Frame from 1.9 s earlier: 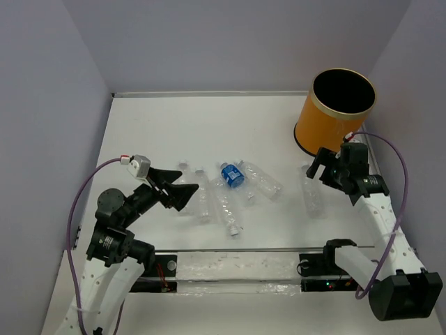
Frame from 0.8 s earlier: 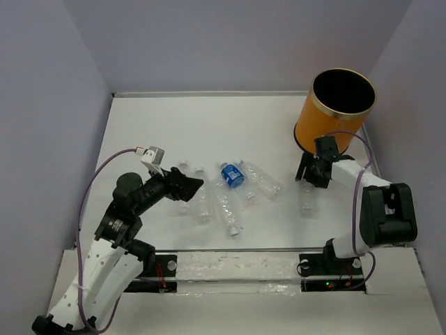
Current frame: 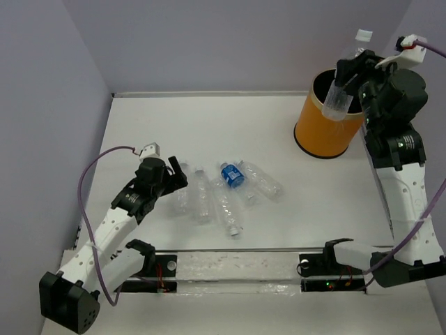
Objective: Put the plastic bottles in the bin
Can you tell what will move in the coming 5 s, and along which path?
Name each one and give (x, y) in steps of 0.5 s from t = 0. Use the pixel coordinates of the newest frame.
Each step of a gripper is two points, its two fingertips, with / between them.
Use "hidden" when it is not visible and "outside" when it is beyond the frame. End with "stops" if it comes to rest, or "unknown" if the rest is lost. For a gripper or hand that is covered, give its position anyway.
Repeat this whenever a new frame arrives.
clear plastic bottle: (347, 77) (362, 68) (336, 120) (334, 120) (333, 121) (333, 121) hidden (333, 121) stops
clear plastic bottle: (183, 189) (183, 189) (182, 189) (178, 171) (190, 156) (202, 161) (283, 99) (380, 64) hidden hidden hidden
clear plastic bottle: (202, 196) (202, 196) (202, 196) (202, 196) (202, 196) (202, 196) (202, 196) (202, 196) (199, 195) (192, 184) (206, 181)
robot's left gripper: (163, 184)/(185, 177) (165, 189)/(187, 182) (170, 195)/(189, 190) (169, 190)/(183, 187) (185, 171)/(197, 170) (198, 176)/(209, 180) (191, 182)/(209, 181) (189, 198)/(208, 193) (193, 201)/(210, 197) (188, 192)/(201, 189) (203, 188)/(214, 190)
robot's right gripper: (342, 59)/(359, 64) (360, 51)/(378, 59) (335, 62)/(358, 72) (239, 137)/(257, 135) (199, 164)/(214, 161) (194, 158)/(205, 156) (280, 79)/(290, 84) (377, 50)/(392, 62) (358, 53)/(383, 68) (225, 137)/(242, 136) (197, 164)/(210, 163)

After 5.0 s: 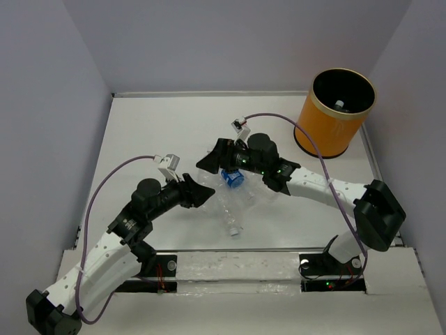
clear plastic bottle: (207, 181) (224, 161) (334, 84) (359, 87) hidden (340, 94) stops
clear plastic bottle: (226, 205) (226, 205) (226, 205) (226, 205) (223, 203) (219, 200) (219, 198) (247, 145) (350, 60) (337, 73) (327, 80)
robot's left gripper: (204, 188)/(214, 190) (204, 186)/(219, 190) (203, 202)/(220, 200) (213, 213)/(231, 210) (217, 210)/(234, 205) (213, 209)/(227, 207) (215, 205)/(228, 208) (215, 202)/(230, 208) (221, 195)/(239, 201) (223, 200)/(241, 205) (214, 196)/(234, 198)
robot's right gripper: (196, 164)/(210, 163) (213, 143)/(223, 145) (368, 37)/(380, 49) (368, 60)/(392, 73) (298, 76)/(324, 83) (227, 167)/(247, 165) (207, 182)/(222, 180) (232, 133)/(239, 134) (373, 22)/(386, 28) (339, 55)/(352, 58) (337, 62)/(361, 69)

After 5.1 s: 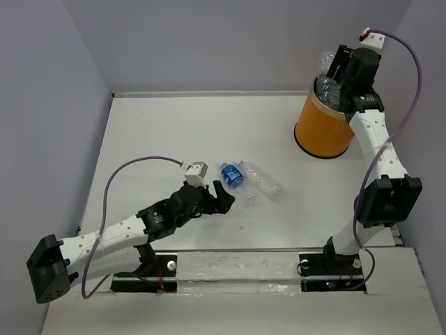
clear plastic bottle: (261, 179) (261, 179) (261, 179) (263, 176) (265, 160) (245, 161) (247, 158) (248, 164) (297, 107) (344, 72) (349, 89)
robot's left gripper: (214, 195)/(234, 197) (210, 192)/(231, 192) (205, 192)/(225, 190) (205, 194)/(225, 192) (214, 195)/(234, 195) (235, 179)/(252, 180) (242, 176)/(253, 177) (243, 180)/(254, 183) (222, 179)/(240, 185) (204, 181)/(223, 188) (200, 182)/(220, 189)
robot's right gripper: (338, 63)/(358, 69) (268, 110)/(276, 108) (247, 170)/(265, 162) (248, 177)/(262, 170) (252, 157)/(266, 152) (238, 156)/(249, 157) (238, 154)/(249, 156) (236, 148)/(249, 148) (297, 84)/(309, 87) (344, 46)/(358, 51) (350, 67)/(363, 72)

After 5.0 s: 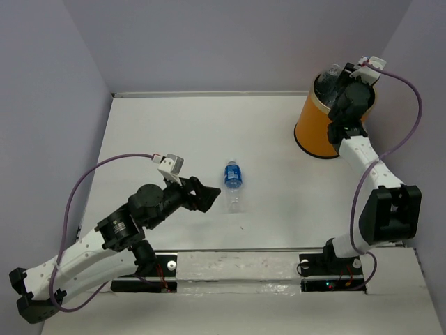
clear plastic bottle: (328, 85) (323, 96) (325, 95) (325, 95) (325, 95) (325, 95) (325, 95) hidden hidden hidden hidden
clear plastic bottle: (349, 89) (358, 98) (360, 99) stops
plastic bottle with blue label: (234, 185) (234, 185) (234, 185) (234, 185) (235, 183) (240, 178) (265, 142) (313, 83) (343, 70) (339, 80) (336, 82)
robot's left gripper: (200, 182)/(220, 189) (201, 182)/(221, 189) (203, 185)/(225, 189) (215, 194)/(237, 193) (228, 195)/(242, 194) (238, 195)/(252, 196) (234, 185)/(254, 191) (185, 174)/(208, 178) (183, 177)/(206, 183) (183, 178)/(206, 184) (178, 177)/(202, 182)
robot's right gripper: (350, 67)/(363, 72) (371, 72)/(383, 81) (359, 63)/(382, 76) (266, 133)/(284, 134) (258, 170)/(276, 171) (243, 173)/(254, 176) (241, 153)/(249, 154) (339, 41)/(355, 48) (333, 65)/(349, 70) (328, 74)/(349, 84) (341, 75)/(364, 89)

